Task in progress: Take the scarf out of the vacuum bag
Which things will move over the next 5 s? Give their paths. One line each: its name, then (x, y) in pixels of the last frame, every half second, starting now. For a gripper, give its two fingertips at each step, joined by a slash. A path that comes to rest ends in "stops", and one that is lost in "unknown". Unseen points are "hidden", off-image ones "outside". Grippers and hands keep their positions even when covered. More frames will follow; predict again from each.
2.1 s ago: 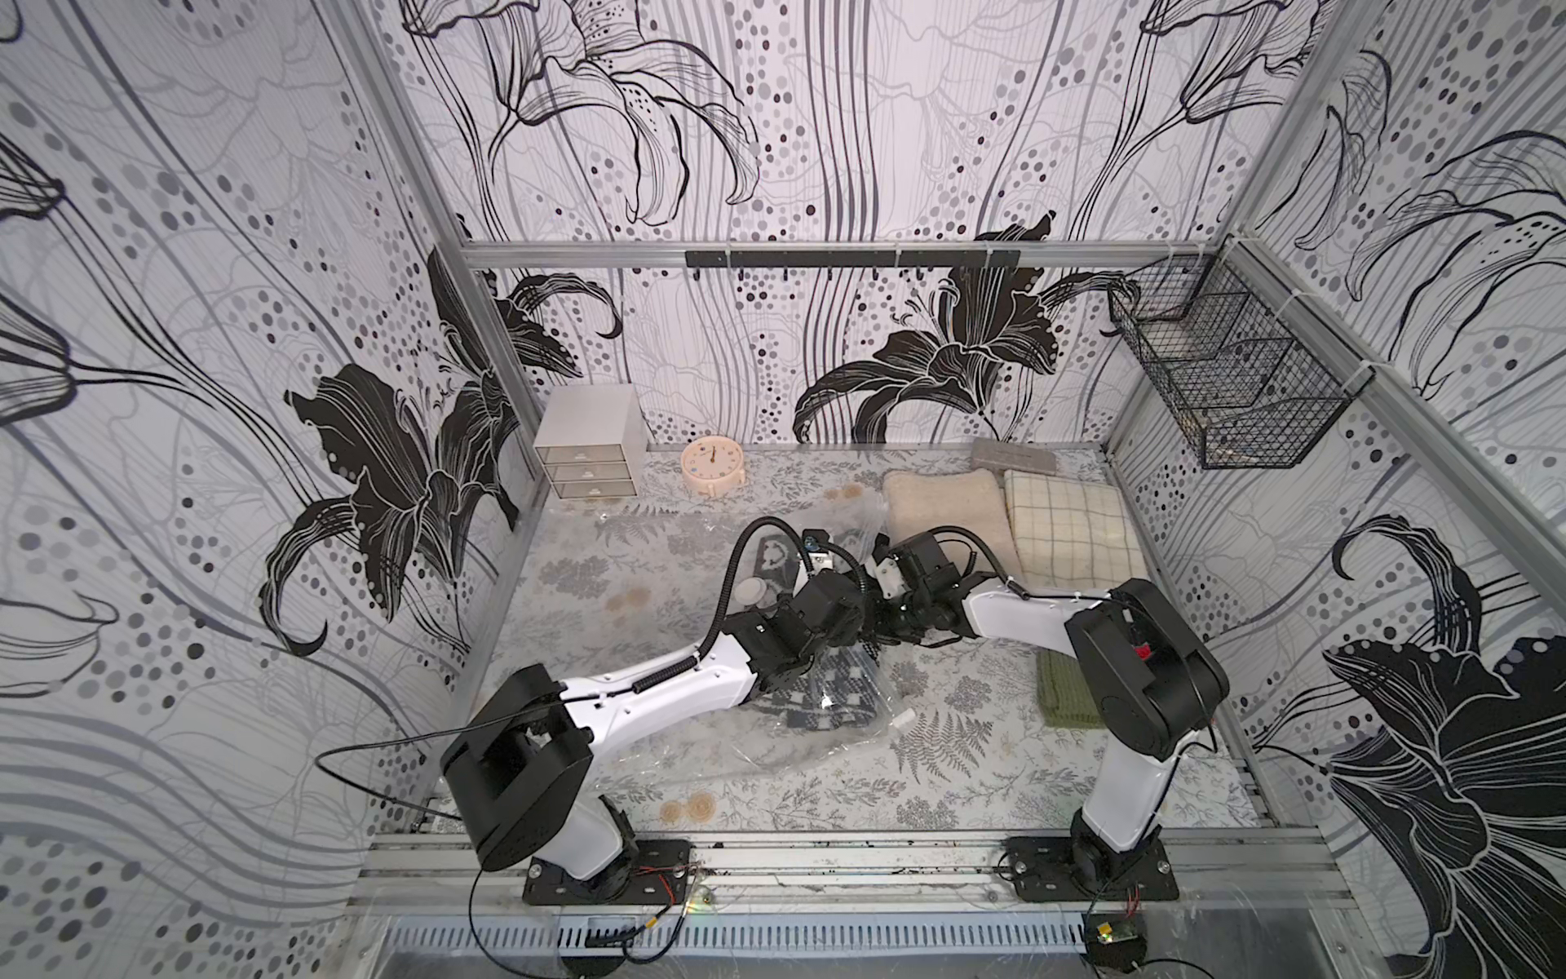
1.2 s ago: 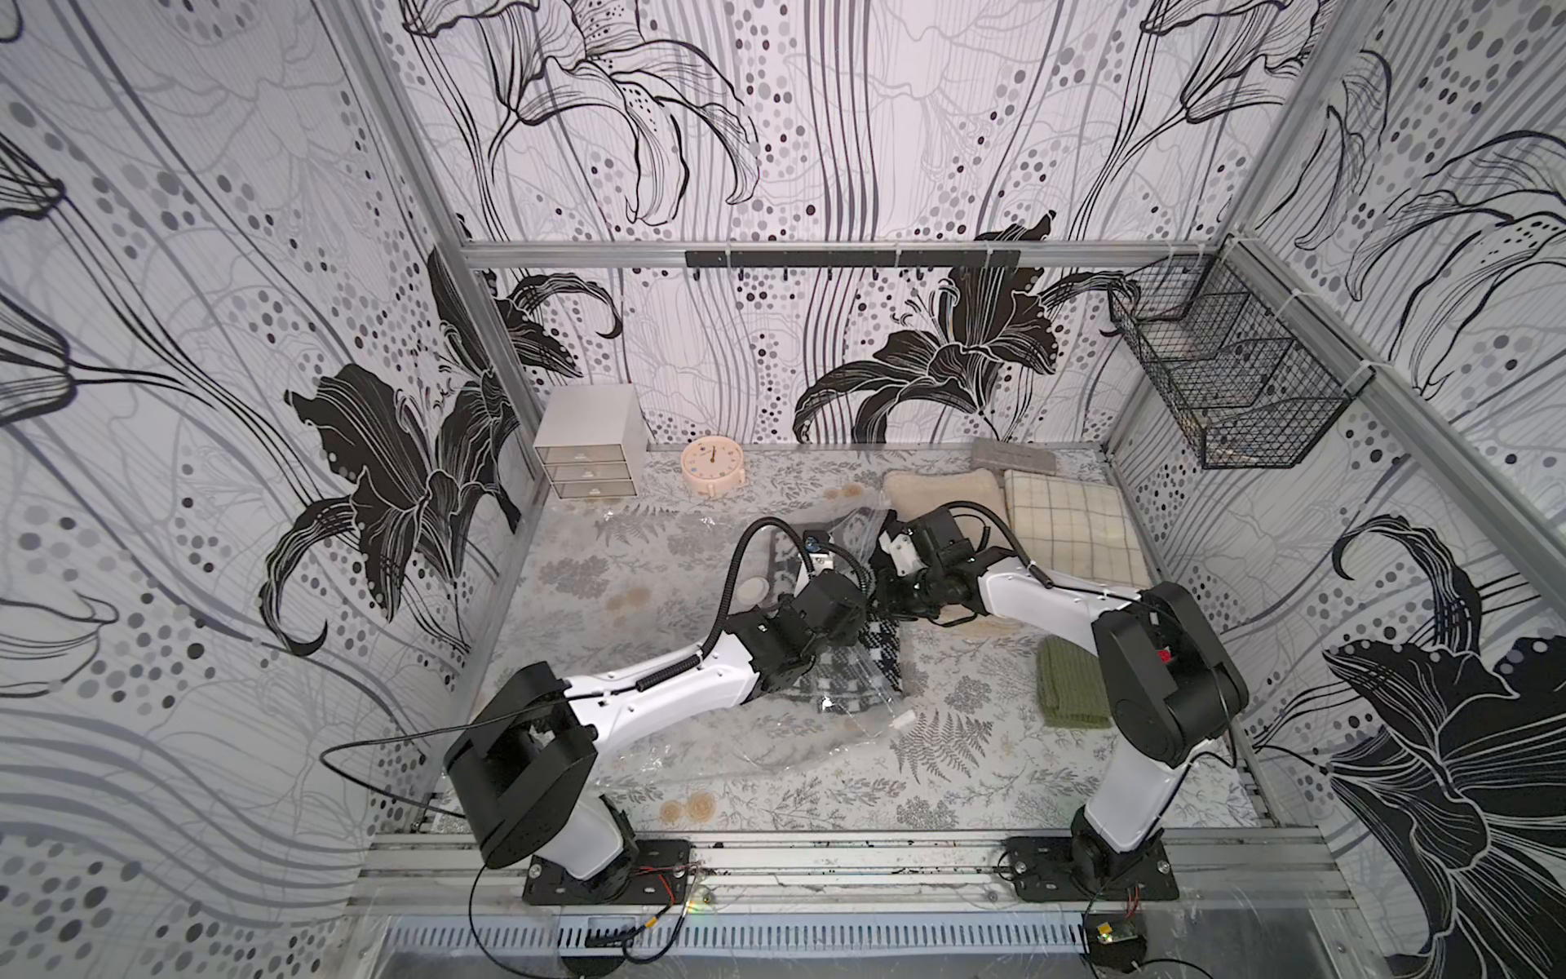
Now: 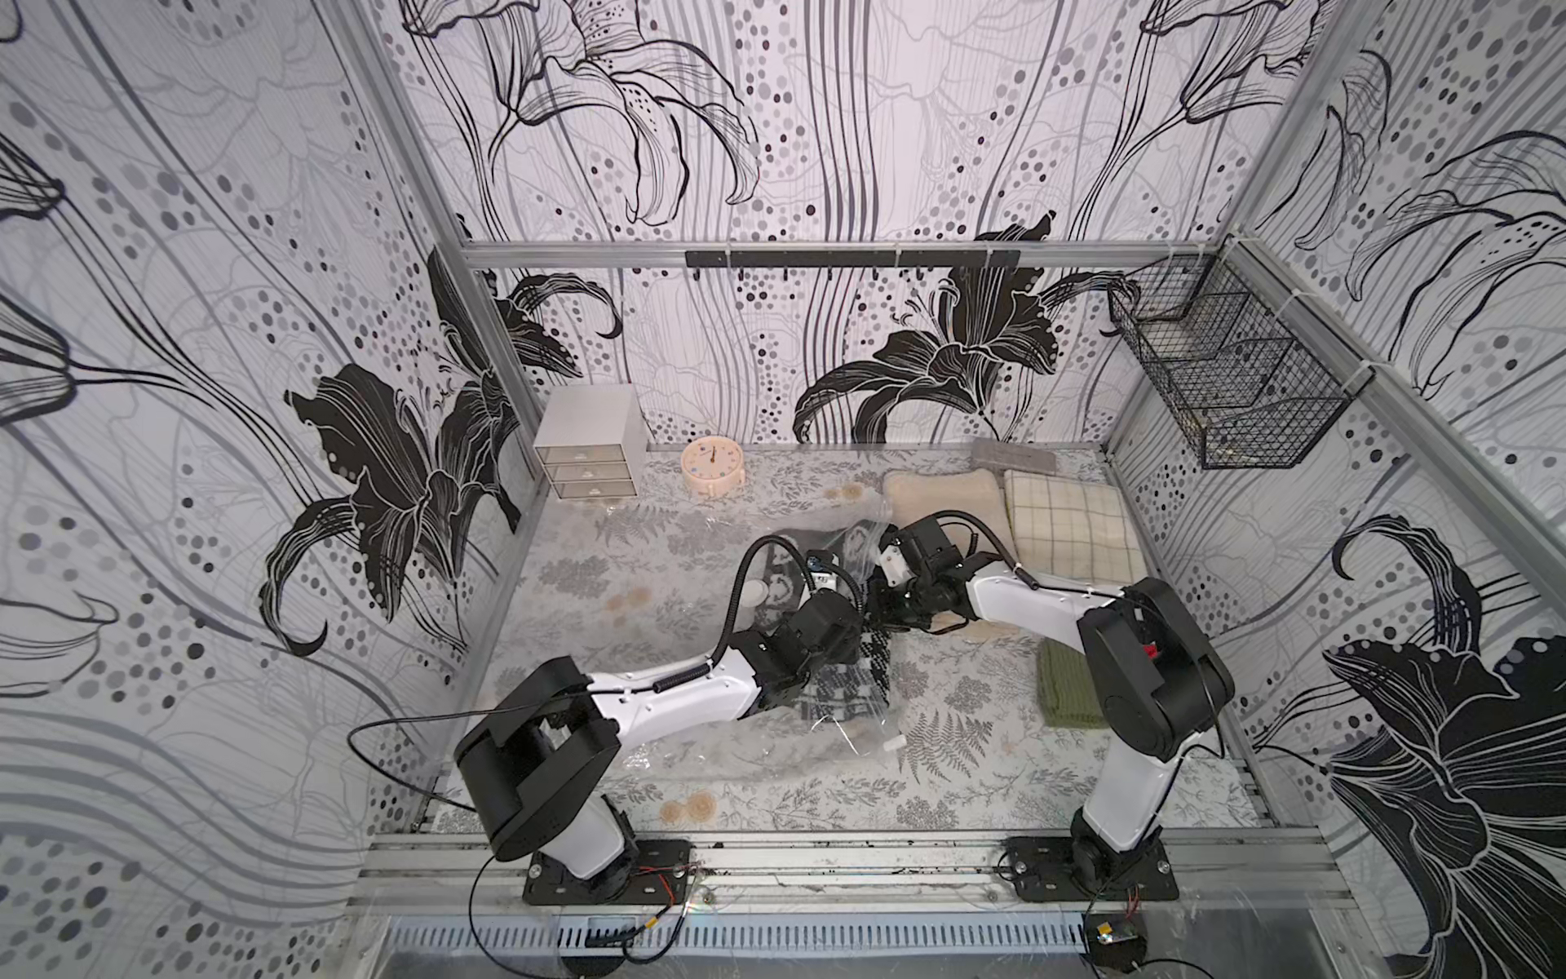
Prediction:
black and white patterned scarf: (830, 624) (840, 624) (851, 624) (862, 622) (866, 624) (870, 626) (870, 627) (858, 630) (839, 634) (828, 632) (813, 633)
robot's left gripper: (843, 617)/(844, 617) (844, 620)/(846, 620) (843, 621)/(845, 621) (842, 619)/(844, 620) (841, 618)/(843, 618) (840, 614)/(842, 614) (840, 611)/(842, 611) (845, 599)/(847, 599) (831, 592)/(833, 592) (826, 594)/(828, 594) (799, 598)/(801, 597)
robot's right gripper: (861, 620)/(863, 620) (866, 612)/(869, 613) (890, 620)/(893, 620) (894, 611)/(897, 611) (896, 617)/(899, 618) (901, 621)/(903, 622) (904, 623)/(907, 623) (886, 632)/(888, 633) (866, 636)/(869, 637) (859, 629)/(862, 630) (842, 632)/(844, 632)

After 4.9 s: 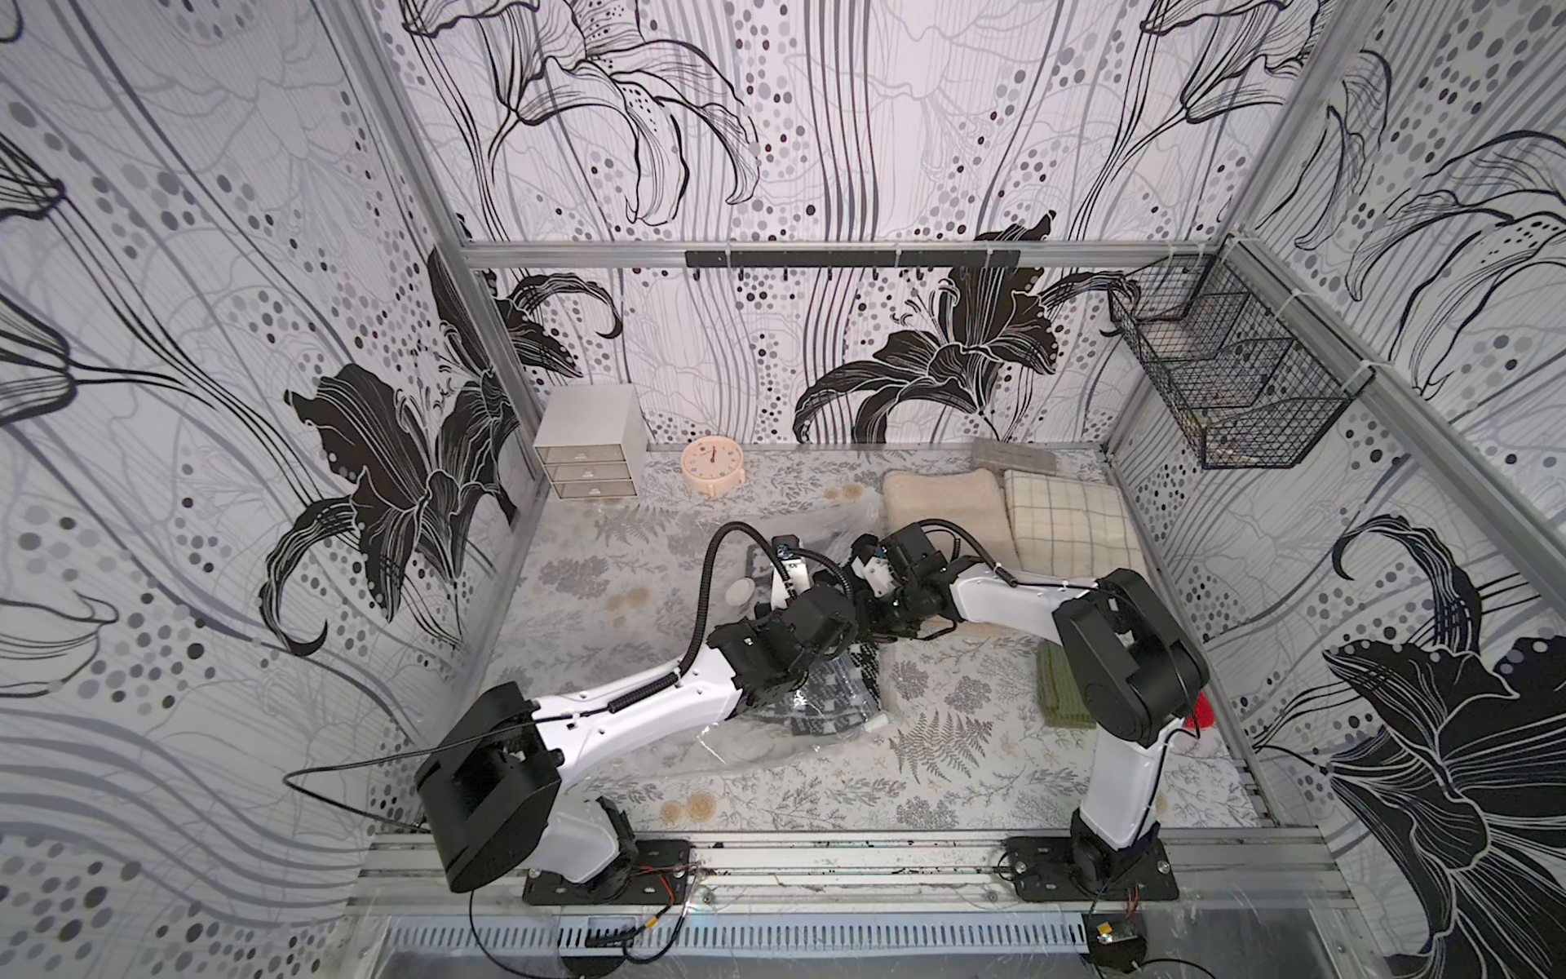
black and white patterned scarf: (815, 634) (807, 632) (810, 630) (820, 629) (835, 626) (850, 624) (855, 624) (859, 624) (859, 624) (863, 624) (874, 622)
robot's right gripper: (846, 635)/(849, 635) (837, 629)/(840, 629) (836, 629)/(839, 629) (856, 622)/(858, 622) (877, 627)/(880, 627) (885, 624)/(887, 624) (888, 623)/(891, 624) (891, 625)/(894, 625) (891, 625)/(894, 625) (895, 622)/(897, 622) (907, 625)/(910, 625)

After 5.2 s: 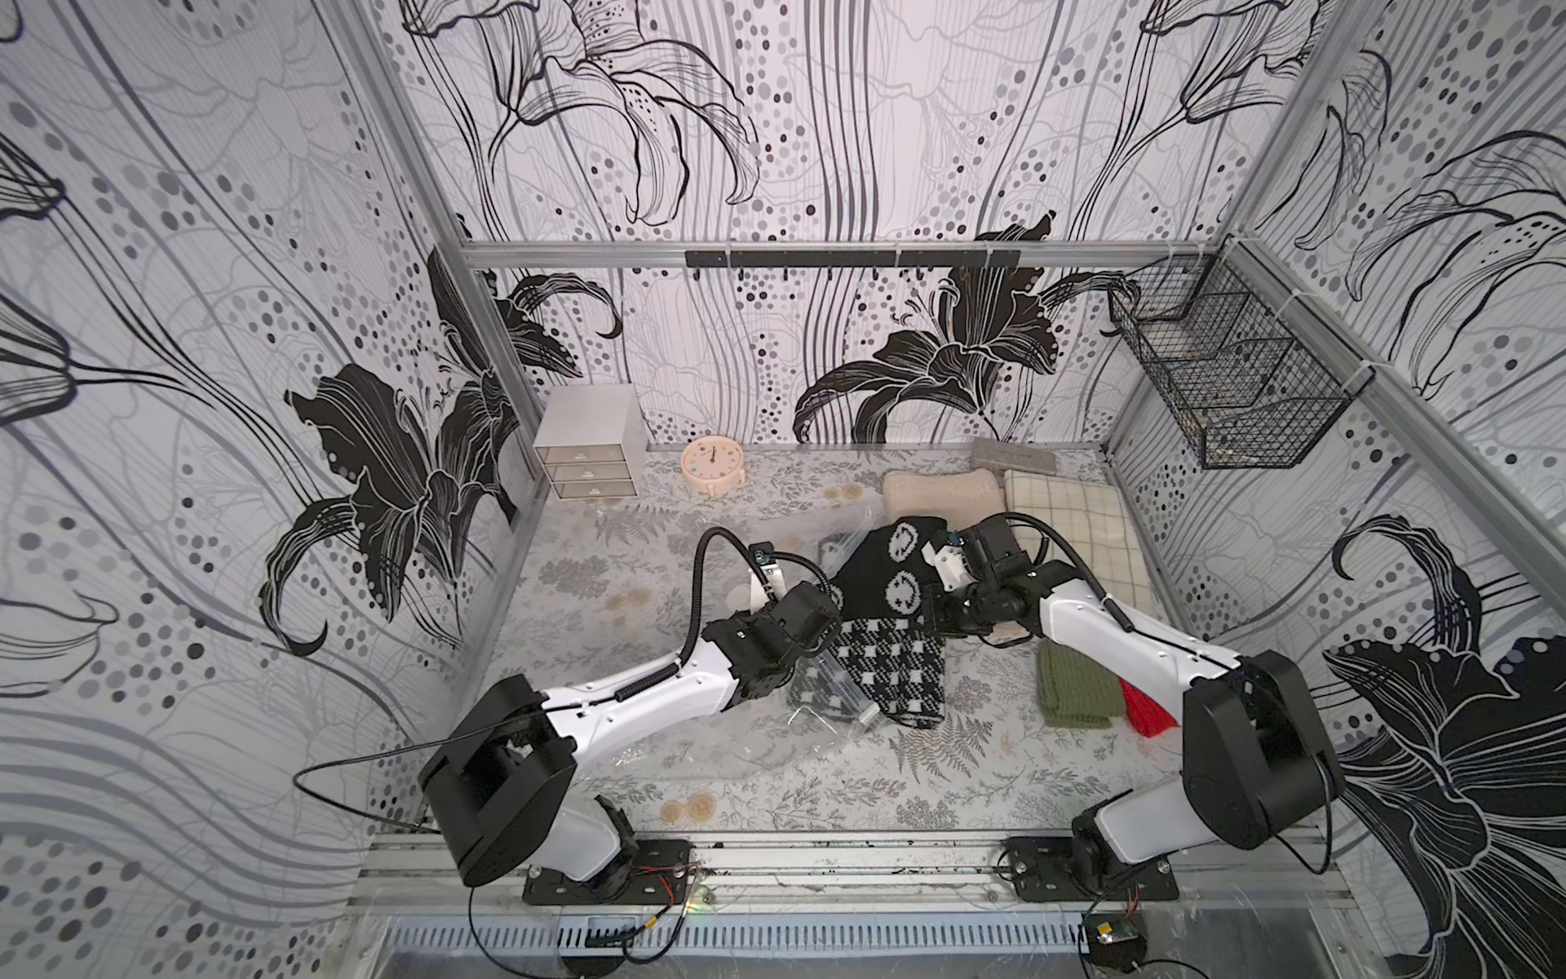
black and white patterned scarf: (876, 622) (882, 625) (890, 627) (896, 625) (901, 621) stops
robot's right gripper: (912, 623)/(914, 623) (922, 623)/(924, 623) (927, 630)/(930, 631) (937, 629)/(939, 630) (938, 622)/(941, 622) (940, 623)/(943, 624) (941, 617)/(943, 617) (950, 621)/(953, 622) (936, 619)/(950, 626) (923, 622)/(933, 629) (921, 613)/(922, 614)

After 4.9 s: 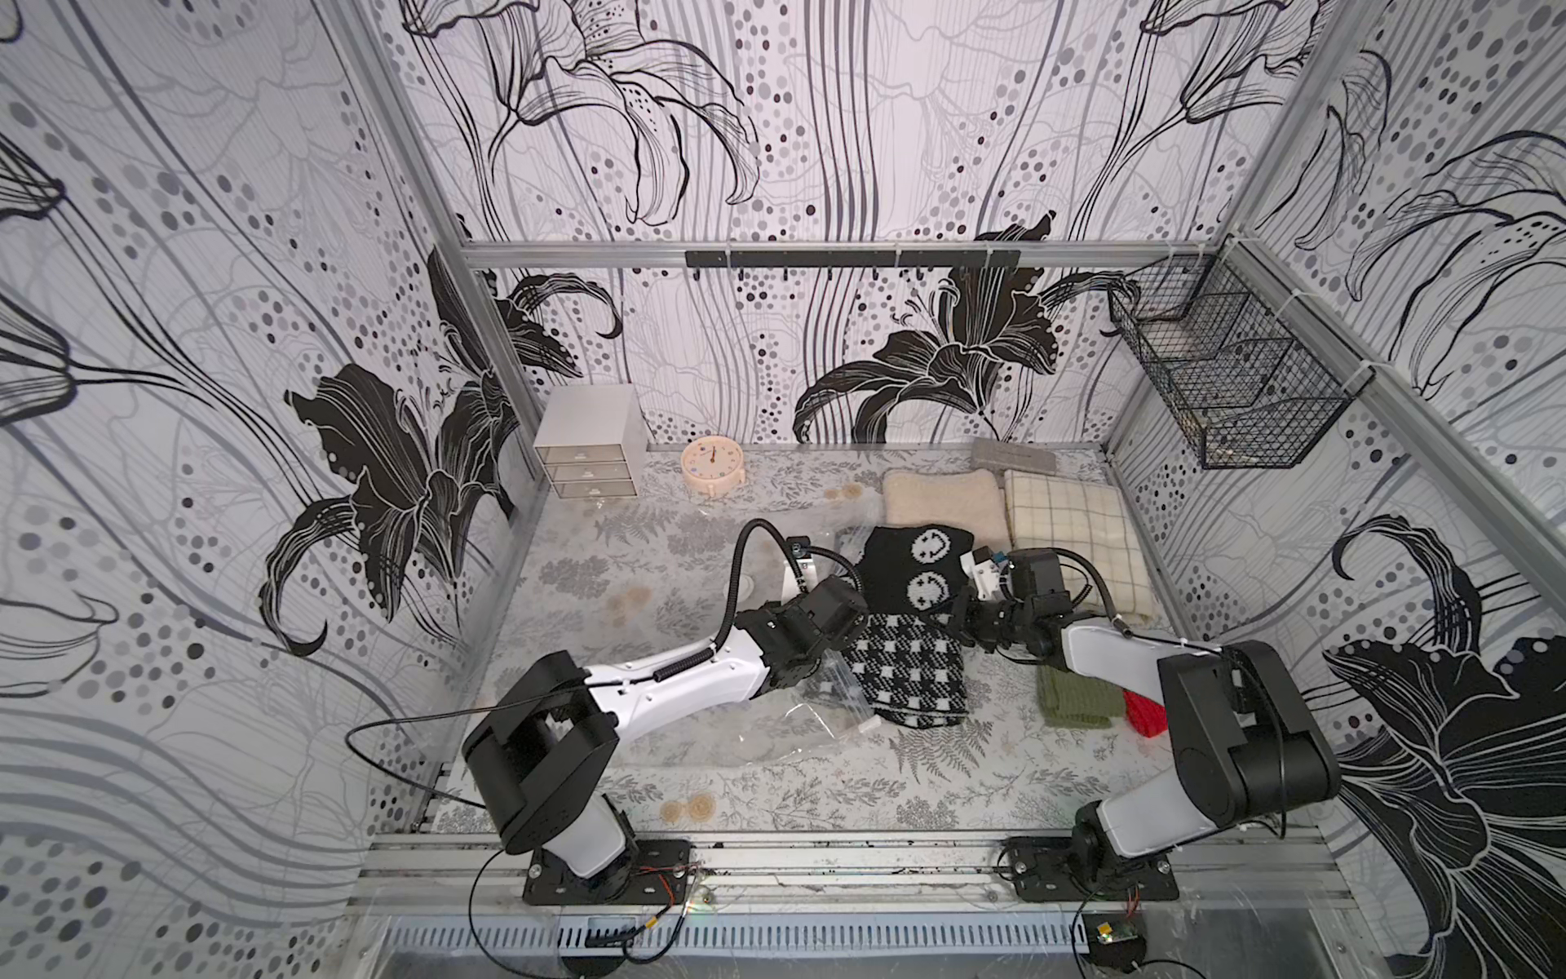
black and white patterned scarf: (910, 622) (913, 619) (920, 600) (935, 595) (976, 600) (988, 610) (996, 615) (998, 619) (997, 619) (997, 618) (971, 609)
clear plastic vacuum bag: (727, 644) (727, 644) (727, 644) (727, 641) (724, 638) (724, 636) (725, 632) (729, 622) (720, 593) (700, 566) (681, 547)
robot's left gripper: (809, 603)/(811, 603) (809, 603)/(811, 603) (809, 600)/(811, 600) (806, 594)/(808, 594) (803, 591)/(805, 591) (806, 583)/(808, 583) (805, 579)/(807, 579) (812, 554)/(814, 554) (782, 511)/(784, 511) (693, 488)/(695, 487) (658, 467)/(660, 467)
robot's right gripper: (921, 617)/(922, 618) (923, 604)/(924, 605) (924, 575)/(925, 576) (950, 556)/(952, 557) (990, 554)/(992, 555) (1005, 566)/(1007, 567) (1018, 572)/(1020, 573) (1023, 577)/(1025, 578) (1022, 577)/(1024, 578) (1014, 577)/(1016, 578) (997, 561)/(999, 562)

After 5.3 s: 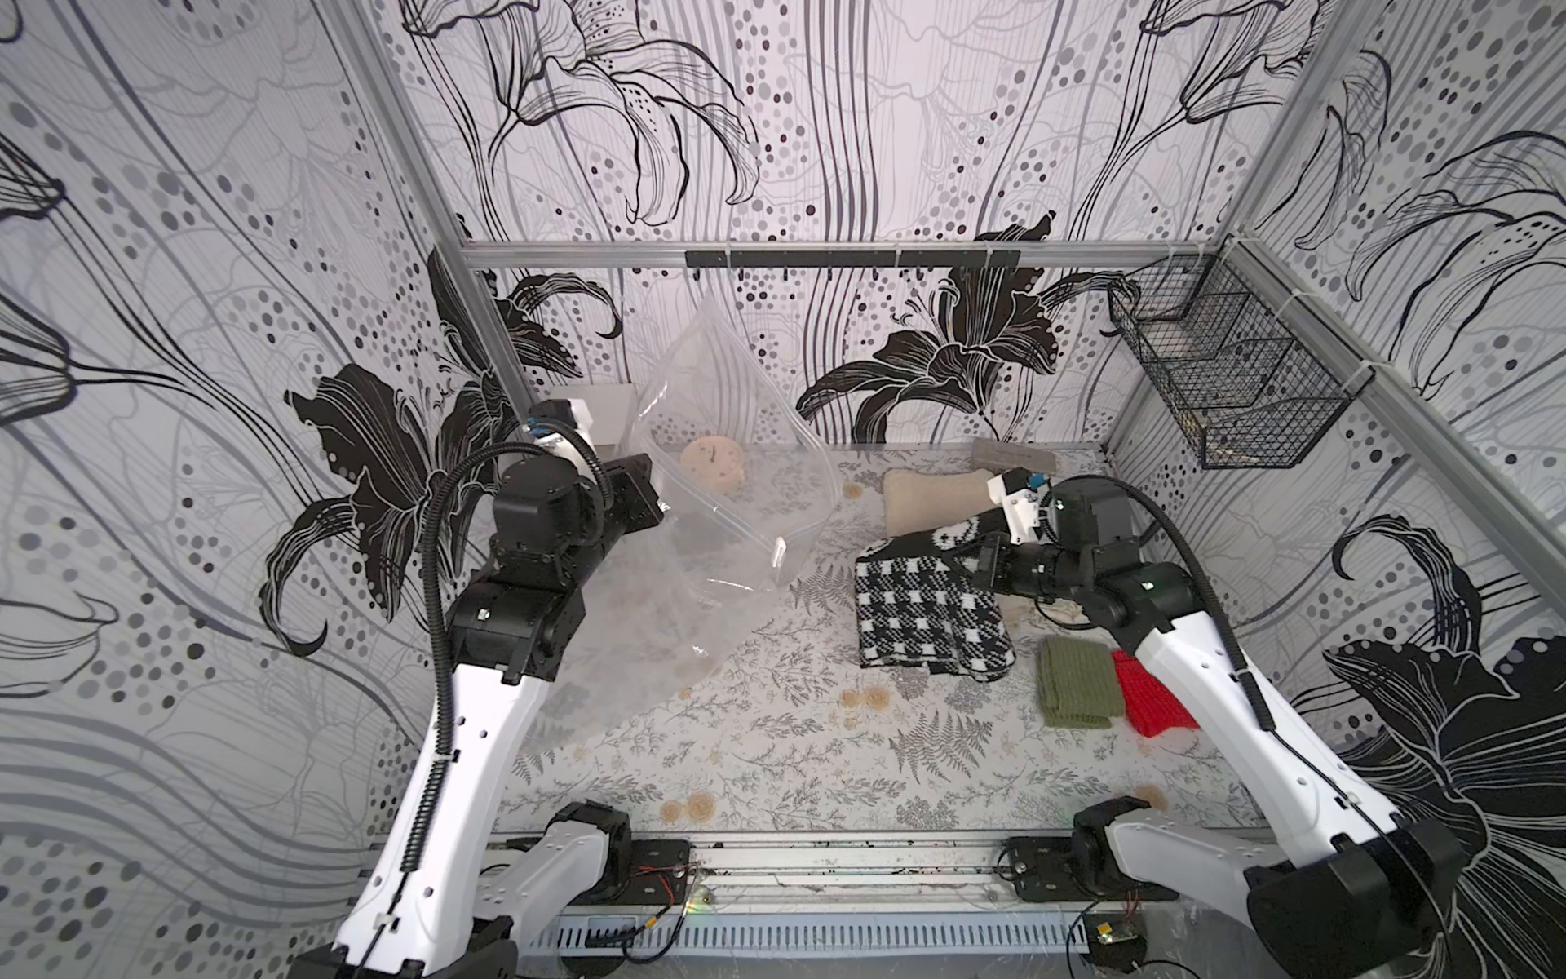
black and white patterned scarf: (935, 600) (844, 585) (810, 585) (779, 589) (784, 620) (796, 635) (783, 614) stops
clear plastic vacuum bag: (675, 536) (675, 536) (675, 536) (676, 536) (677, 542) (678, 543) (680, 543) (680, 543) (680, 543) (662, 557) (643, 570)
robot's right gripper: (942, 557)/(944, 557) (852, 538)/(854, 538) (822, 532)/(823, 533) (793, 543)/(793, 544) (800, 584)/(801, 585) (826, 622)/(827, 622) (816, 600)/(817, 600) (824, 588)/(842, 588) (838, 569)/(858, 564) (754, 571)/(772, 566) (820, 565)/(841, 559)

